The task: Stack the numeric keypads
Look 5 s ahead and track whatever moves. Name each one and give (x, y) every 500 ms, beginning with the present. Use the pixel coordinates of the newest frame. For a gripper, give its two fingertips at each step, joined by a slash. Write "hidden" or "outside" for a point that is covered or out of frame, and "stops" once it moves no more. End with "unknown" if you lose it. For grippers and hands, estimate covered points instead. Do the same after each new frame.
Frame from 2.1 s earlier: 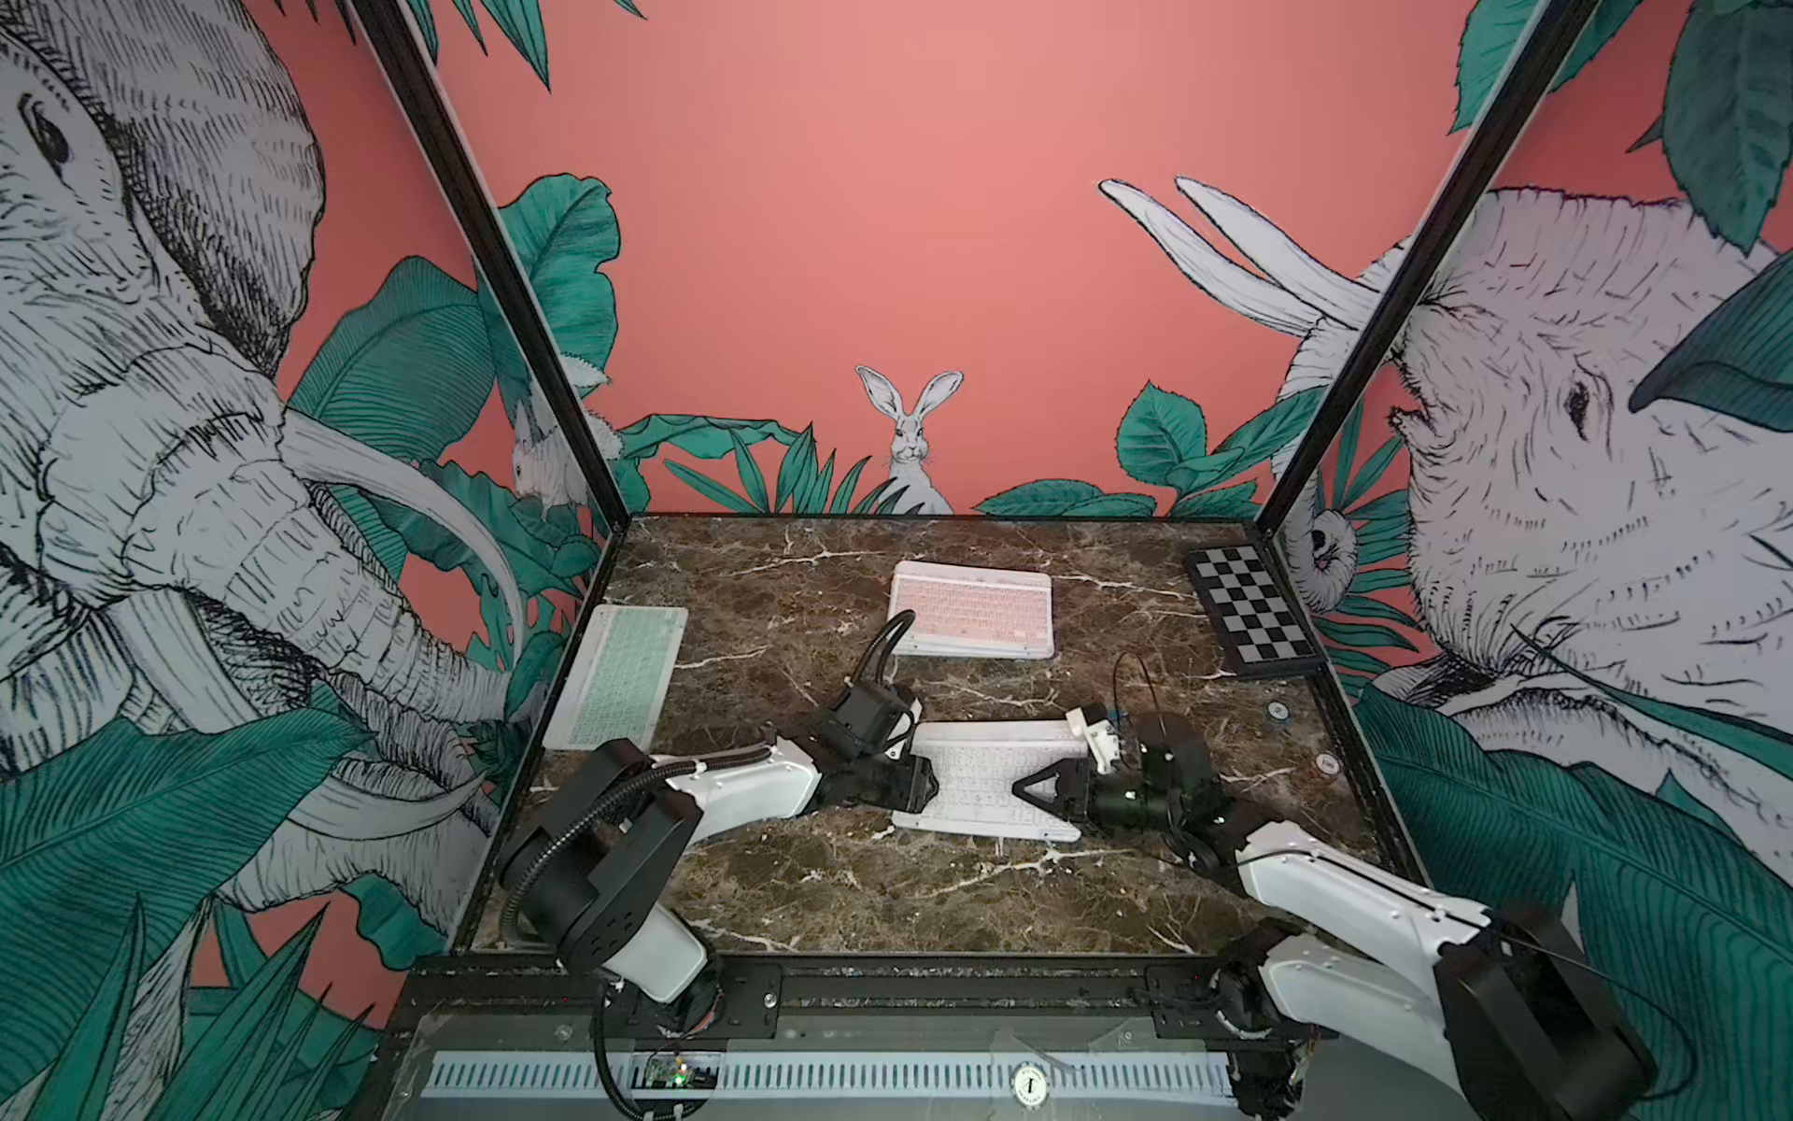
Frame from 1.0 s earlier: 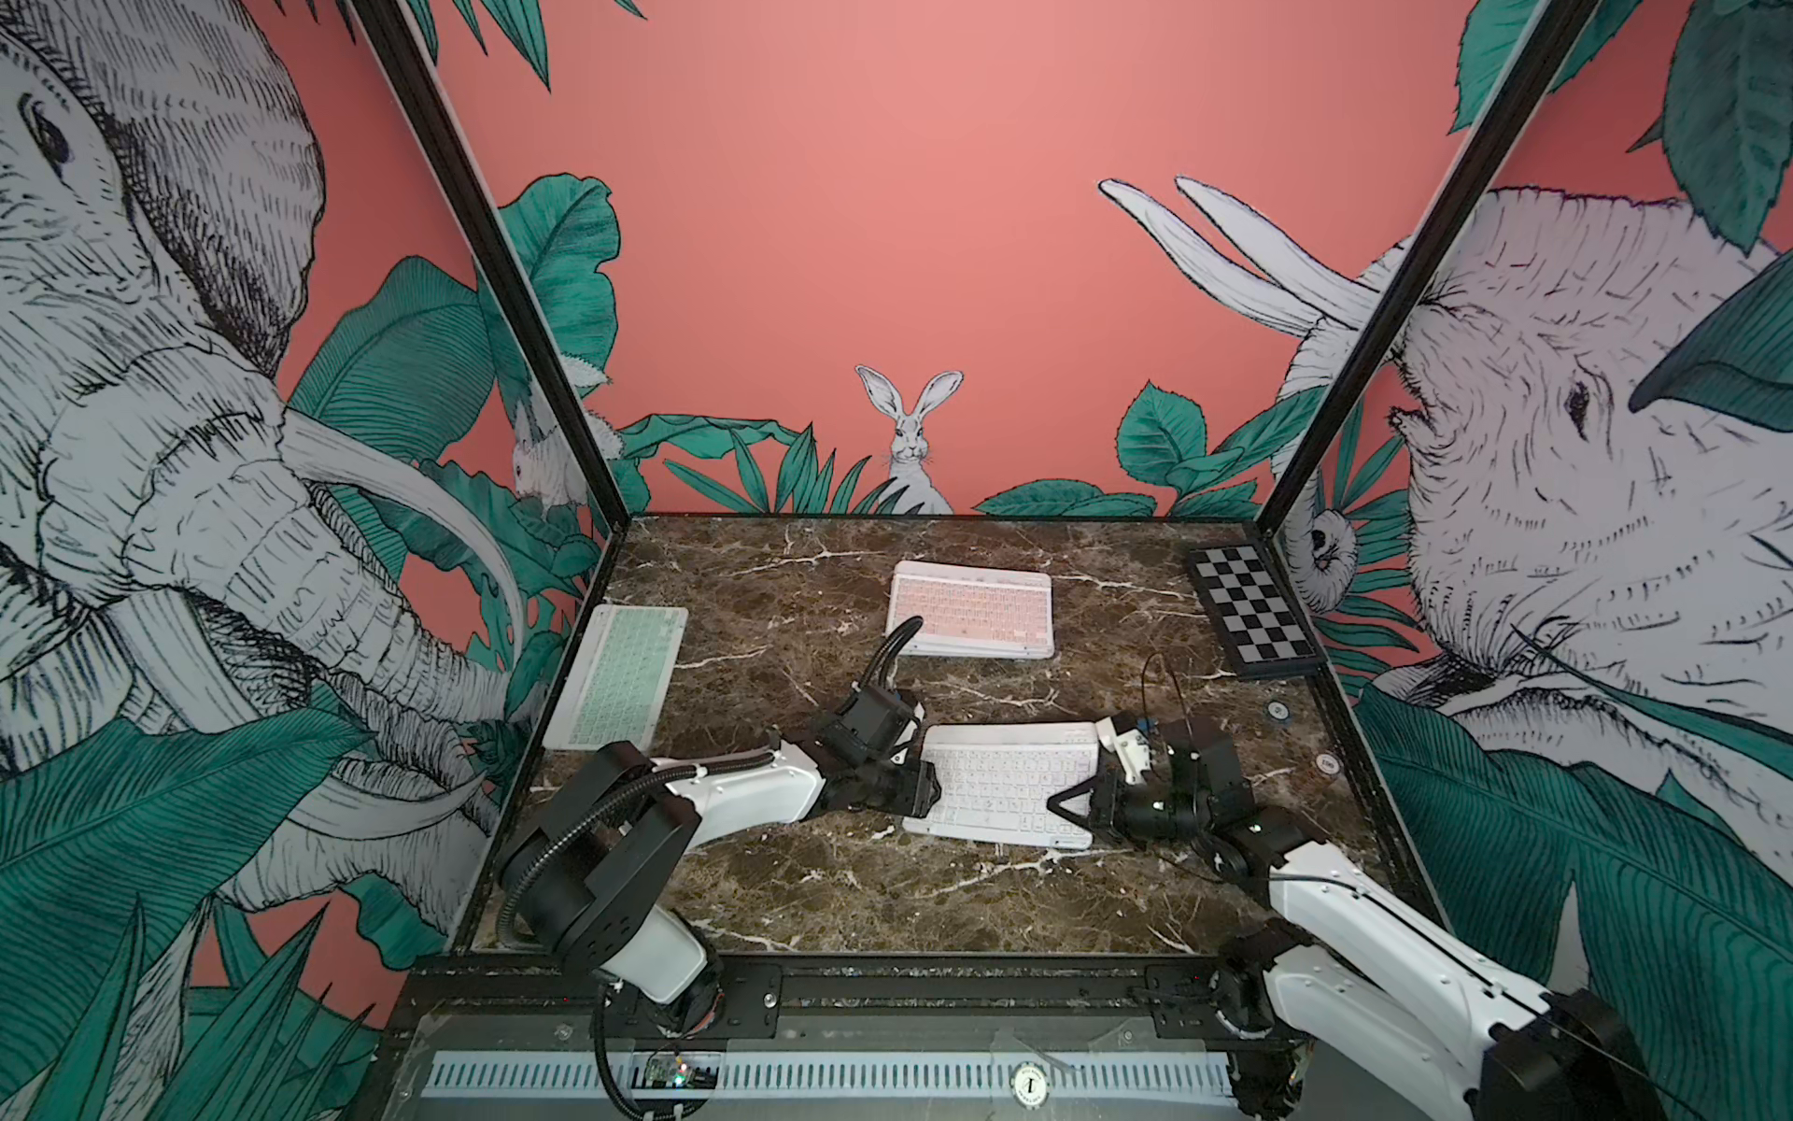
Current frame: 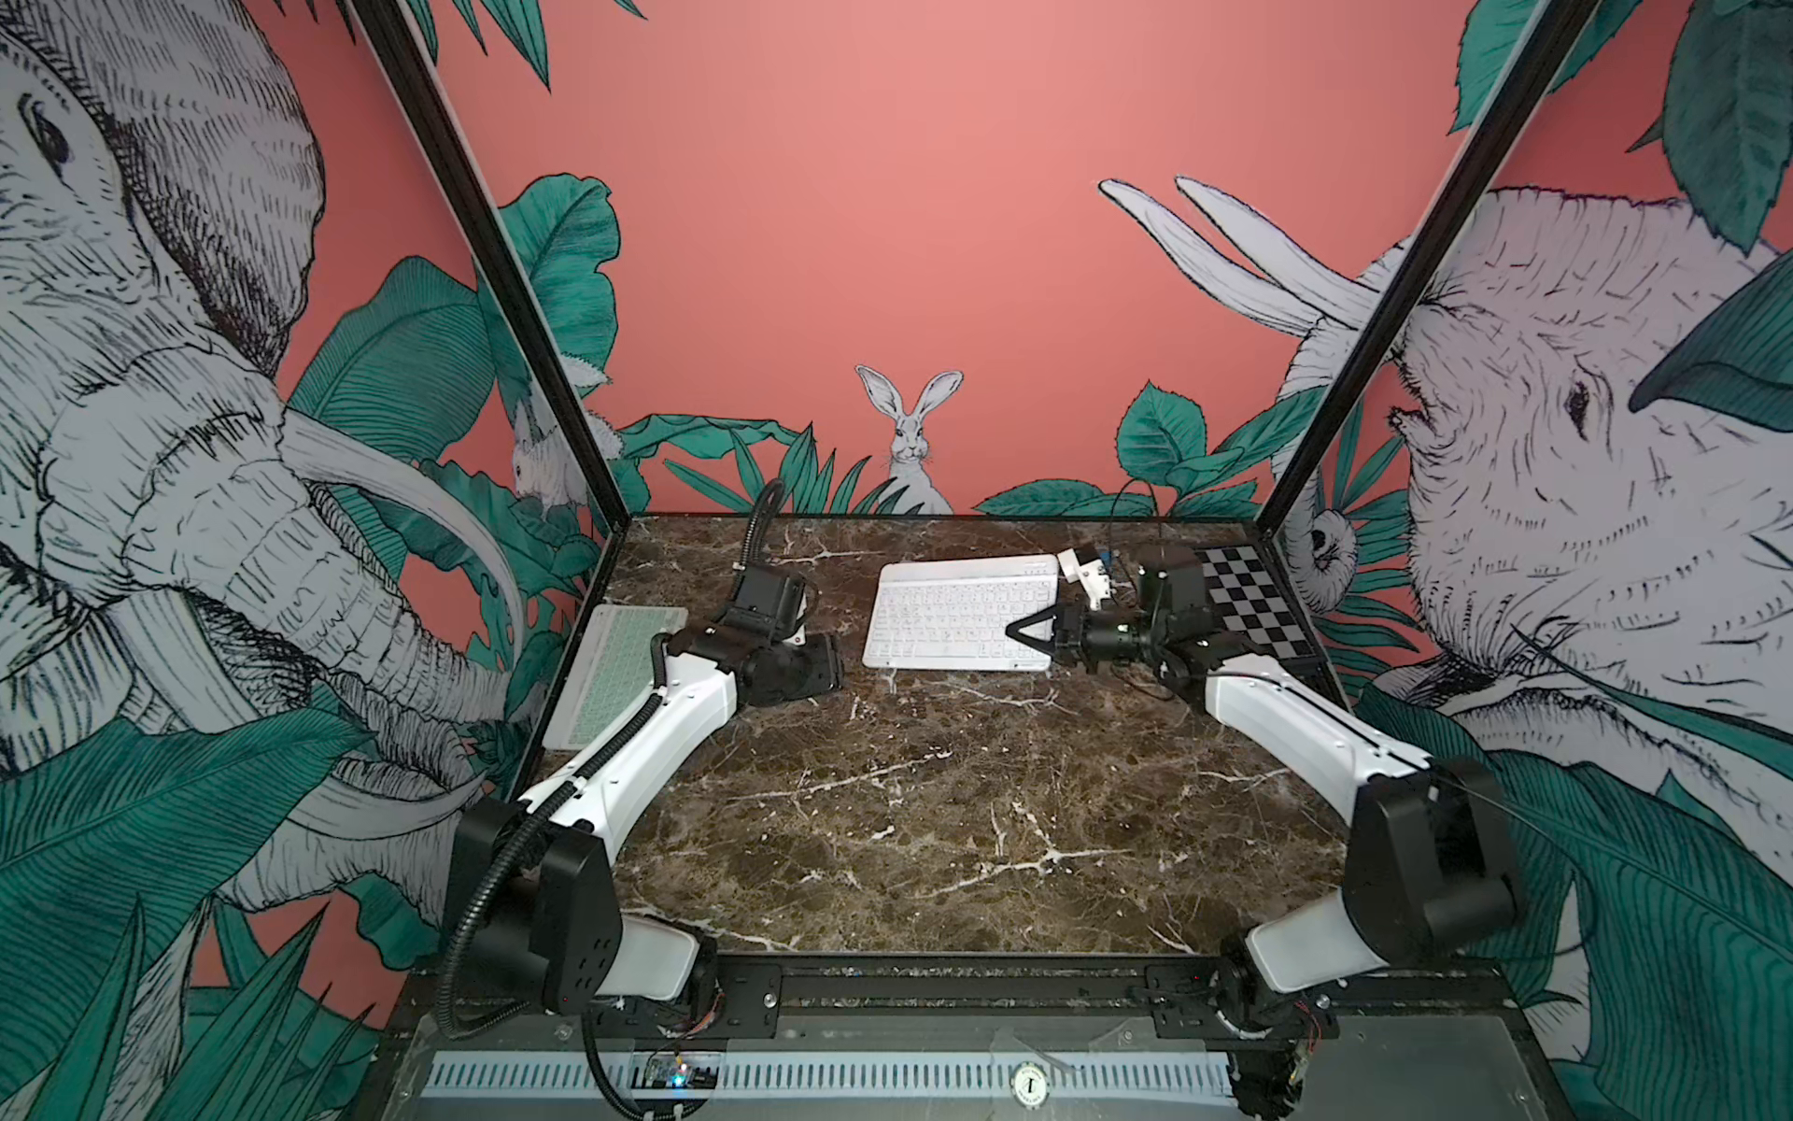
white keyboard: (964, 614) (969, 566) (960, 583) (969, 587) (969, 593) stops
robot's left gripper: (802, 680)/(843, 671) (800, 674)/(841, 664) (800, 672)/(841, 663) (802, 678)/(843, 669) (807, 683)/(847, 674) (811, 684)/(850, 674) (814, 685)/(853, 675) (816, 686)/(855, 676) (800, 690)/(841, 680) (650, 702)/(689, 677) (619, 695)/(656, 671)
robot's right gripper: (1009, 630)/(1010, 632) (1009, 581)/(1009, 582) (1004, 595)/(1004, 596) (1010, 598)/(1010, 599) (1012, 601)/(1013, 603) (1021, 607)/(1025, 620) (1028, 607)/(1037, 620) (1037, 606)/(1050, 619) (1051, 605)/(1068, 617) (1030, 606)/(1049, 616) (992, 611)/(1009, 621)

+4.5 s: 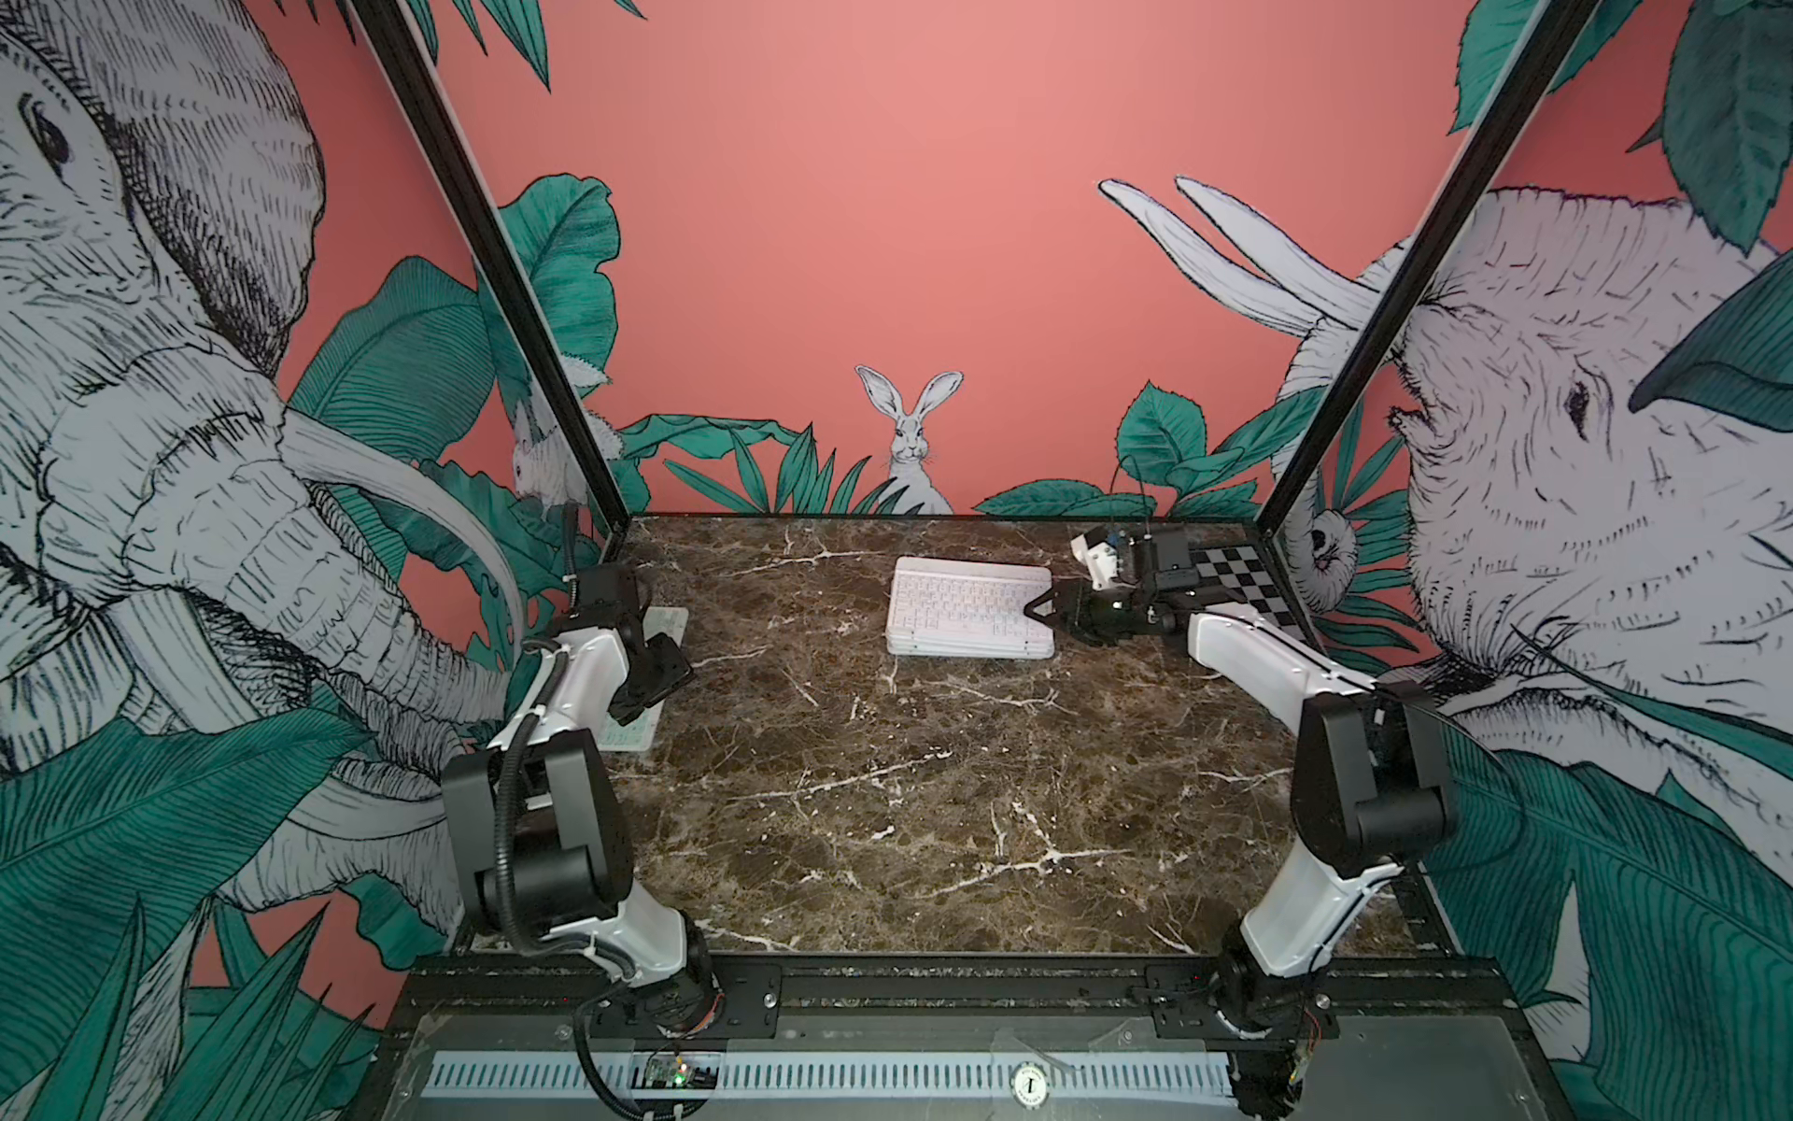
mint green keyboard: (616, 675) (616, 675) (616, 675) (616, 675) (616, 675) (624, 677) (658, 690) (696, 713) (706, 723) stops
robot's left gripper: (645, 705)/(683, 679) (619, 695)/(656, 671) (643, 705)/(679, 686) (671, 718)/(708, 702) (604, 694)/(641, 673) (627, 708)/(664, 690) (672, 723)/(710, 709) (756, 743)/(795, 734) (751, 753)/(791, 744) (741, 748)/(780, 741) (761, 758)/(795, 756)
robot's right gripper: (1025, 609)/(1044, 619) (992, 612)/(1008, 622) (988, 614)/(1004, 624) (991, 625)/(1007, 636) (991, 621)/(1007, 632) (989, 618)/(1005, 628) (991, 625)/(1006, 636) stops

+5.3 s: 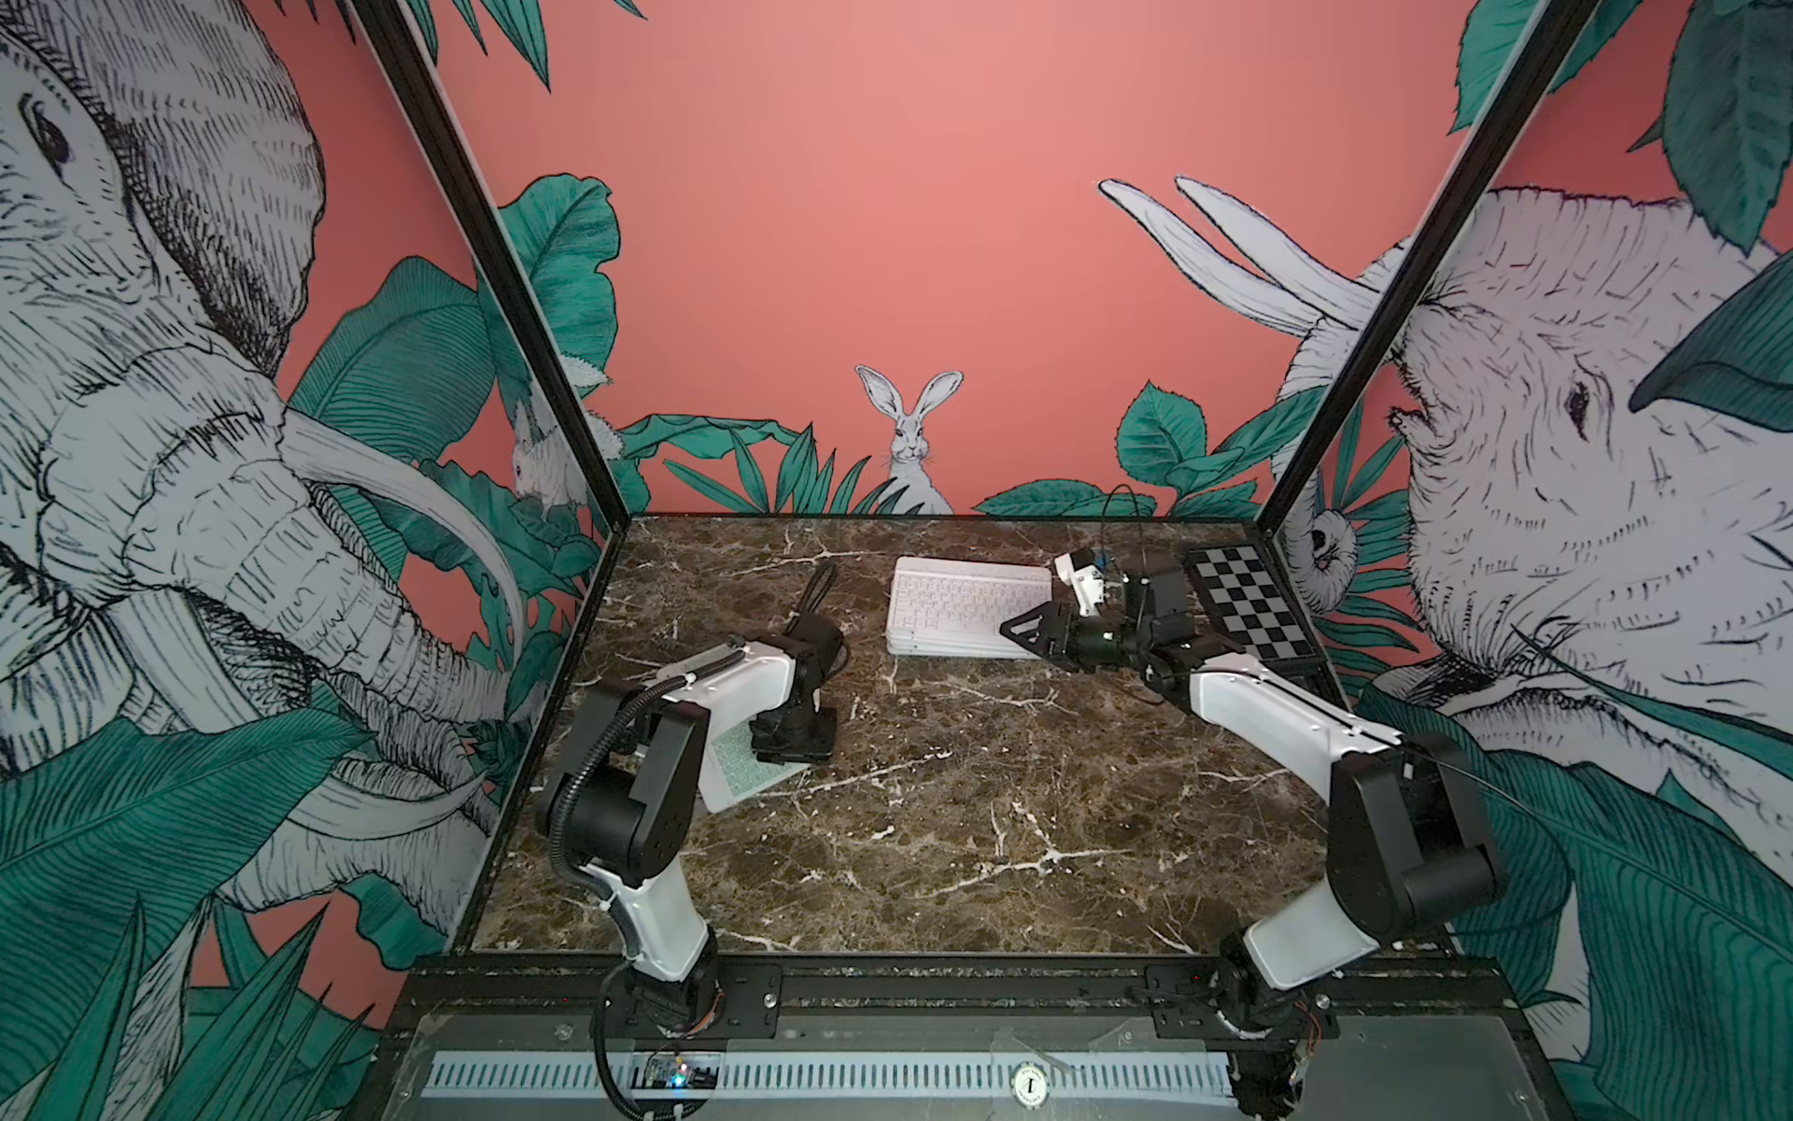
mint green keyboard: (728, 729) (783, 729) (810, 731) (813, 736) (827, 753) (851, 759) (881, 759) (895, 759) (892, 762) (885, 765) (902, 767)
robot's left gripper: (787, 763)/(821, 764) (869, 754)/(902, 753) (814, 686)/(849, 678) (813, 705)/(847, 702) (831, 731)/(866, 733) (863, 739)/(897, 743) (901, 749)/(936, 755) (814, 748)/(852, 741) (830, 742)/(866, 734) (846, 723)/(880, 718) (883, 711)/(917, 712)
robot's right gripper: (1000, 629)/(1016, 639) (1003, 629)/(1019, 639) (1004, 633)/(1019, 642) (1004, 637)/(1020, 646) (1004, 636)/(1020, 646) (1004, 636)/(1020, 645) (1005, 681)/(1023, 690) (972, 762)/(996, 766) (931, 786)/(957, 789) (892, 831)/(919, 831) (895, 837)/(924, 836)

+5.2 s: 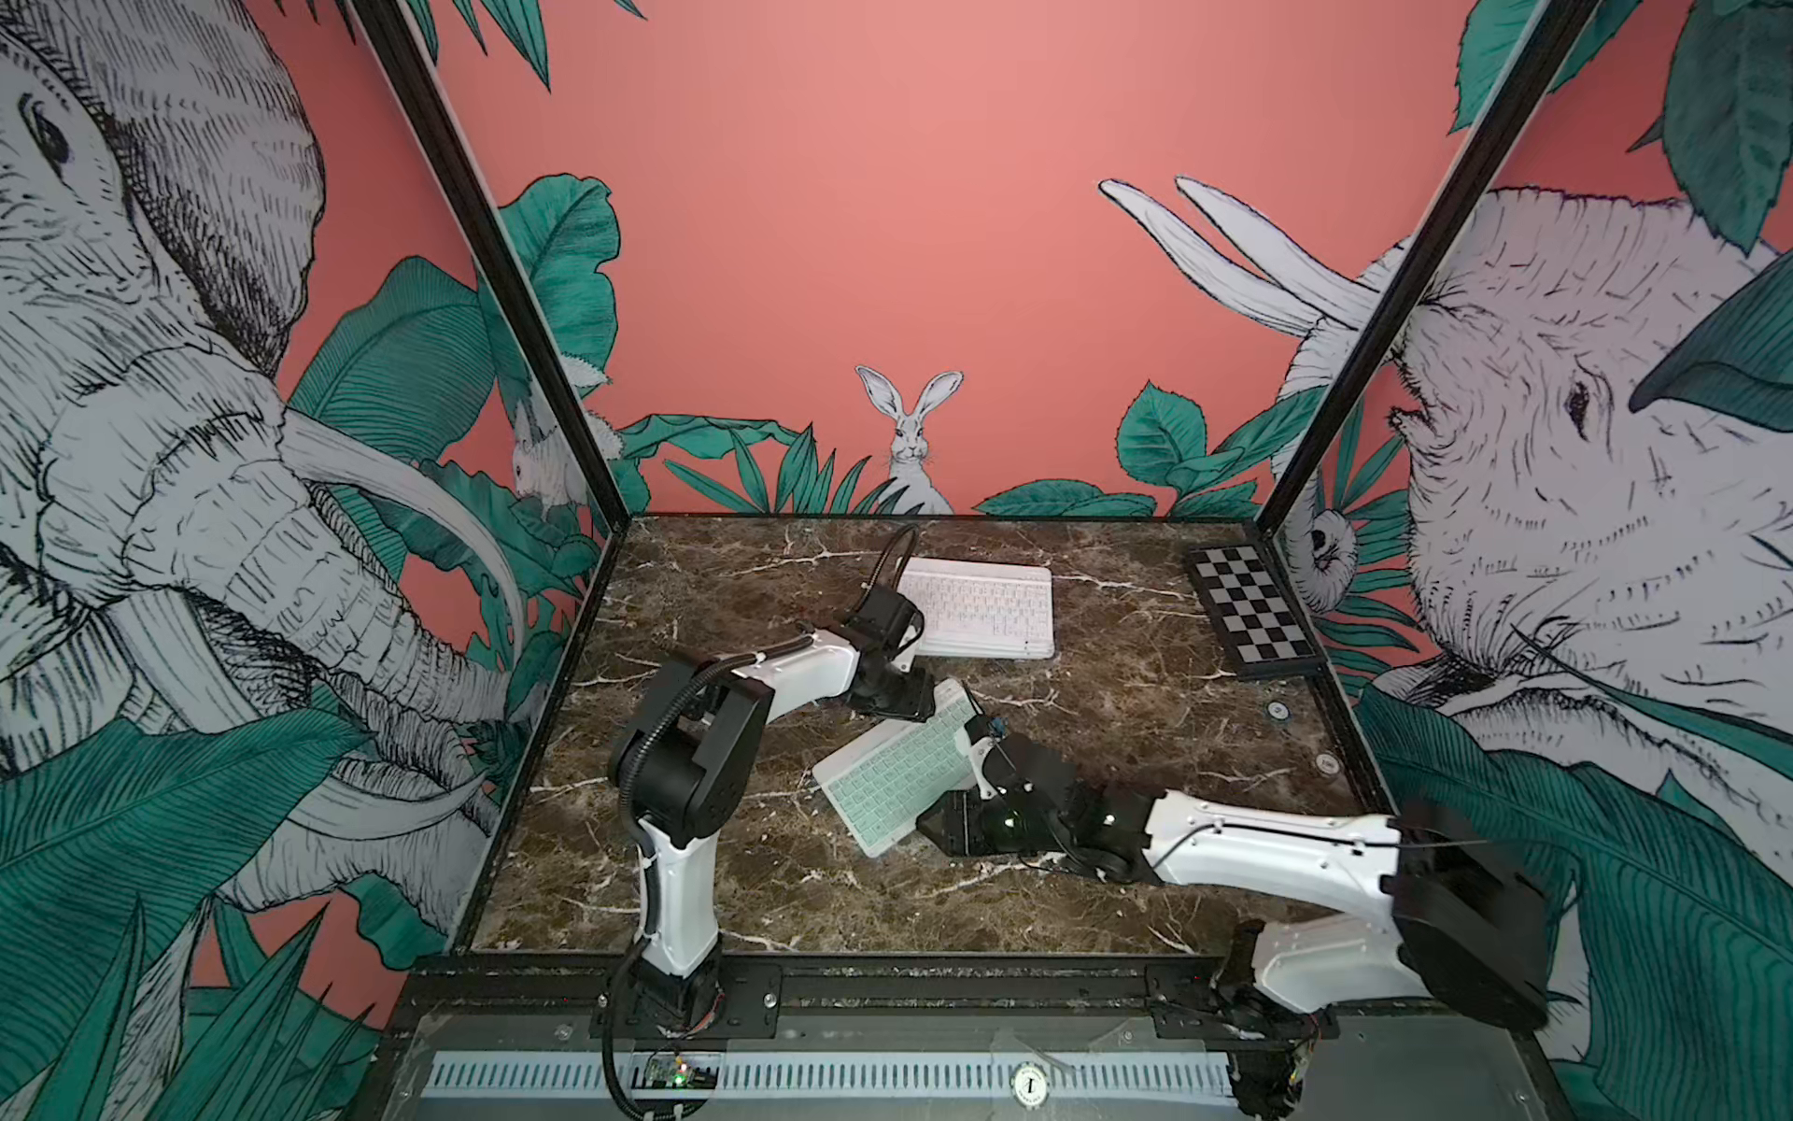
mint green keyboard: (908, 768) (935, 773) (952, 781) stops
robot's left gripper: (900, 708)/(934, 712) (956, 710)/(989, 718) (990, 717)/(1023, 728) (1014, 730)/(1047, 741) (879, 686)/(913, 679) (836, 770)/(871, 758) (852, 783)/(887, 775) (866, 787)/(902, 782) stops
robot's right gripper: (918, 823)/(947, 821) (1044, 770)/(1078, 780) (1061, 776)/(1101, 784) (1069, 763)/(1109, 771) (1055, 763)/(1099, 764) (1029, 775)/(1071, 776) (1023, 780)/(1062, 782) (1020, 783)/(1057, 789) (1013, 777)/(1049, 785) stops

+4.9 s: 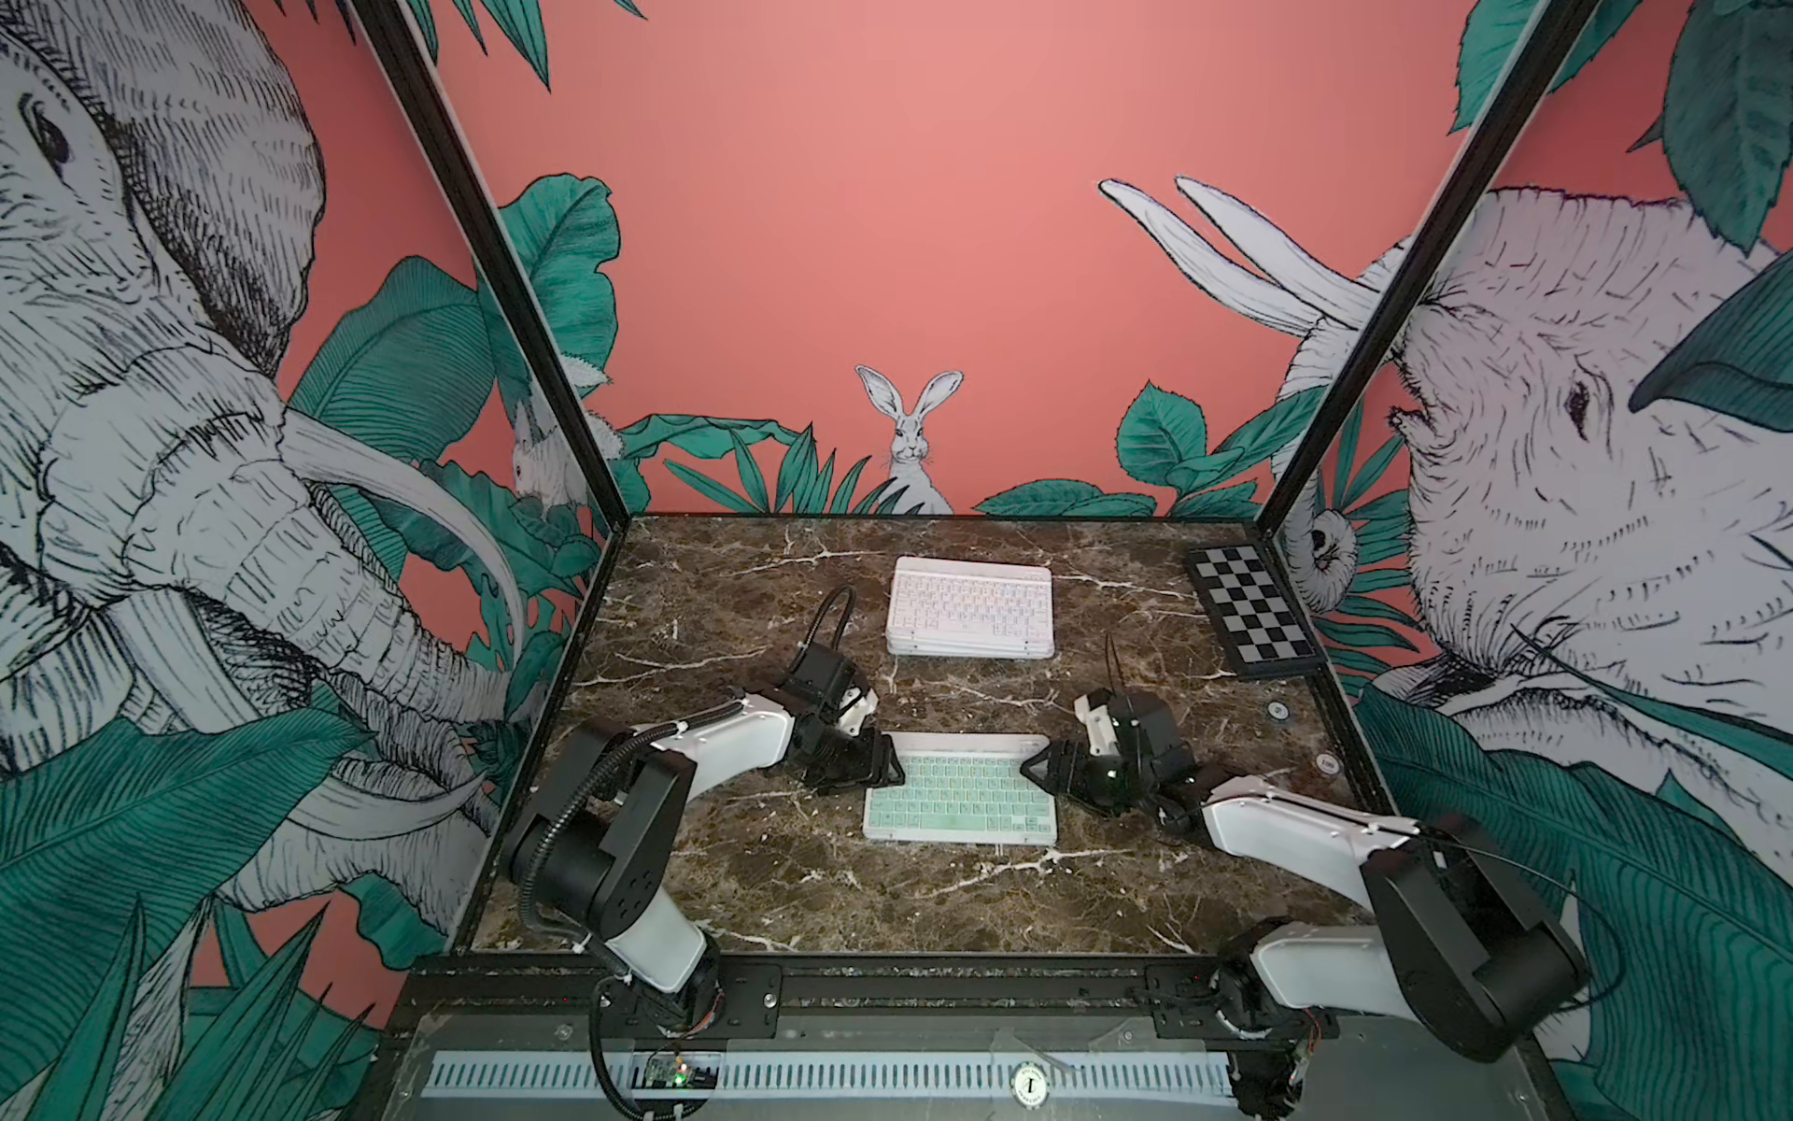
mint green keyboard: (961, 788) (968, 779) (987, 771) (988, 772) (985, 752) (978, 670) (969, 591) (969, 582) (970, 589) stops
robot's left gripper: (869, 791)/(904, 785) (870, 791)/(906, 785) (897, 782)/(929, 779) (898, 780)/(930, 777) (872, 769)/(908, 767) (829, 691)/(871, 685) (829, 690)/(871, 683) (831, 697)/(872, 689) (835, 693)/(876, 685) stops
robot's right gripper: (1020, 769)/(1048, 784) (1019, 761)/(1044, 775) (1012, 770)/(1033, 781) (1037, 774)/(1052, 782) (1043, 773)/(1044, 774) (1034, 664)/(1035, 666) (1020, 594)/(1020, 595) (1021, 584)/(1022, 585) (1024, 585)/(1024, 587) (1026, 592)/(1026, 594) (1028, 599)/(1034, 612)

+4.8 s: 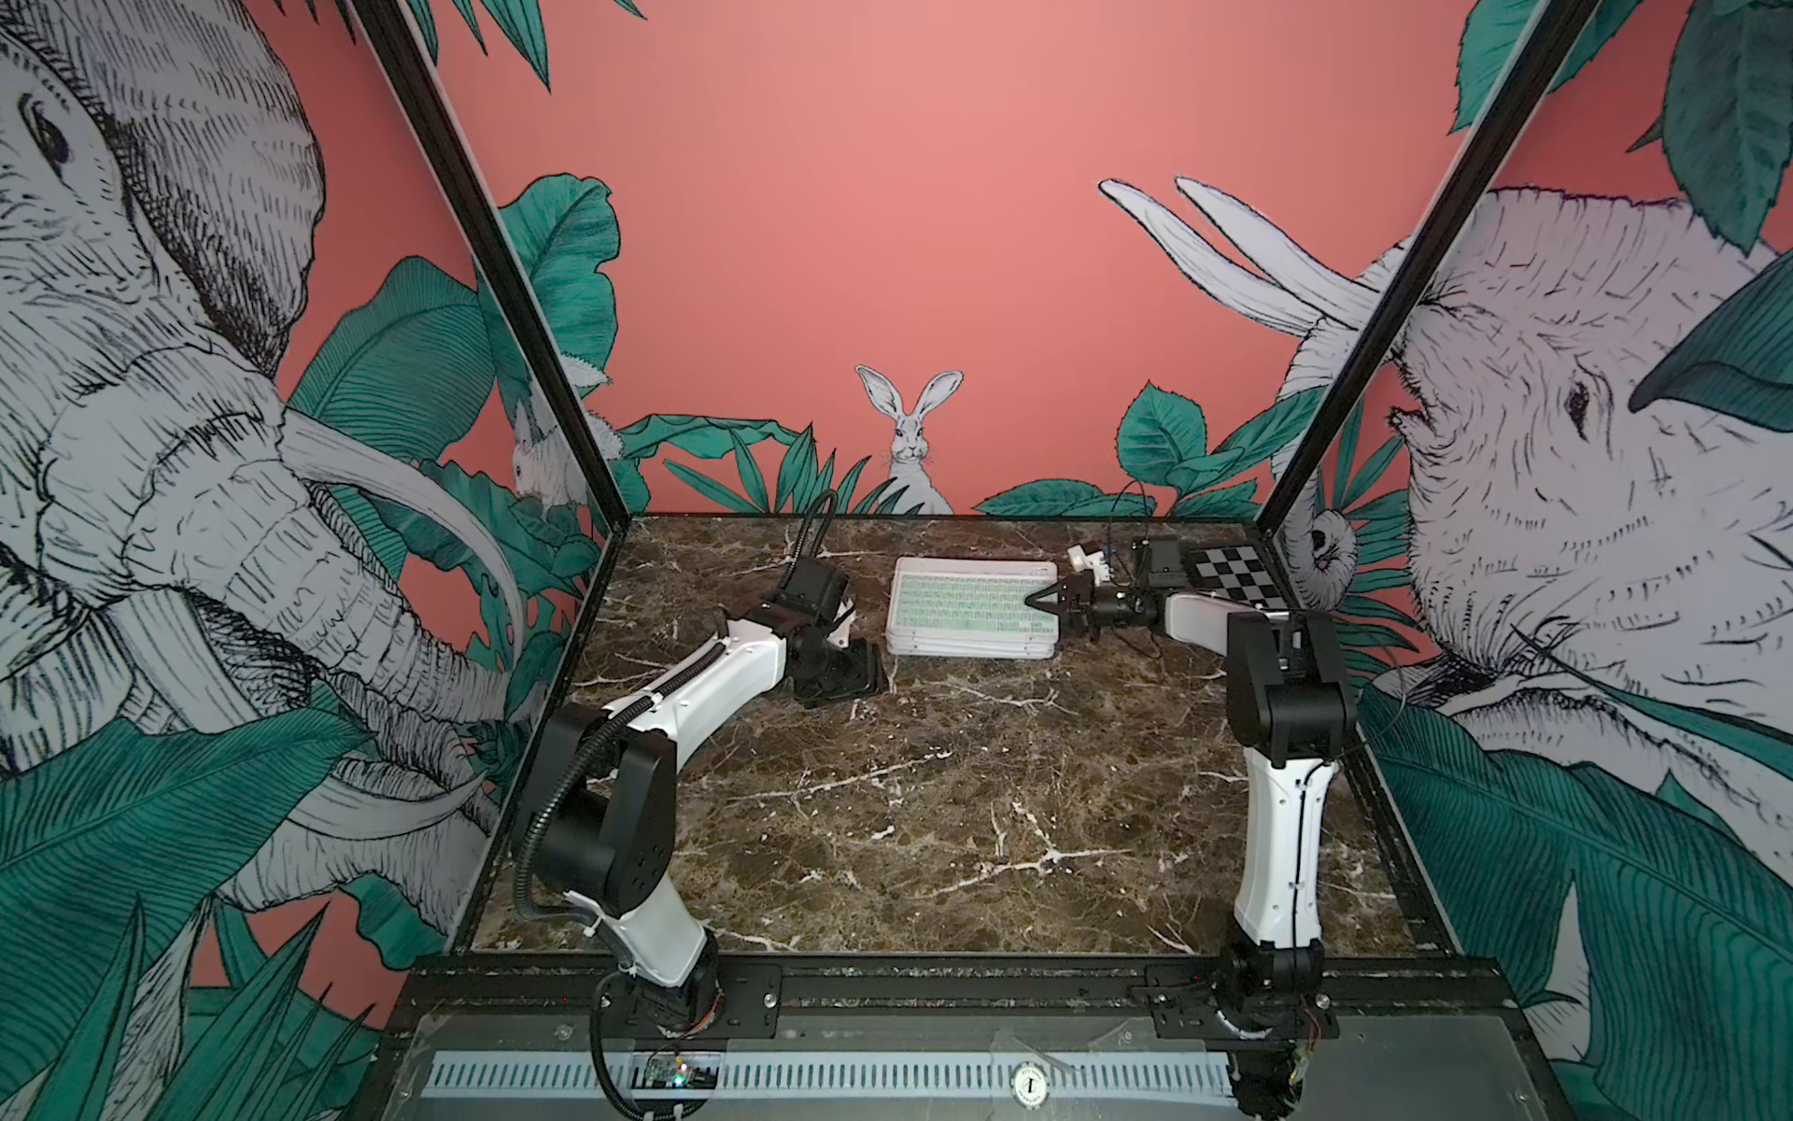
robot's left gripper: (847, 694)/(886, 685) (851, 695)/(890, 686) (853, 692)/(892, 684) (855, 693)/(893, 685) (857, 703)/(895, 693) (856, 699)/(894, 690) (856, 699)/(894, 690) (832, 677)/(873, 671) (712, 644)/(777, 635) (654, 638)/(725, 632) (659, 661)/(727, 661)
robot's right gripper: (1027, 600)/(1031, 610) (1032, 596)/(1042, 609) (1037, 597)/(1050, 610) (1034, 597)/(1052, 610) (1042, 596)/(1067, 610) (1043, 604)/(1071, 617) (1020, 602)/(1048, 614) (1045, 607)/(1076, 616) (1122, 645)/(1179, 647) (1176, 654)/(1240, 662) (1171, 683)/(1232, 687)

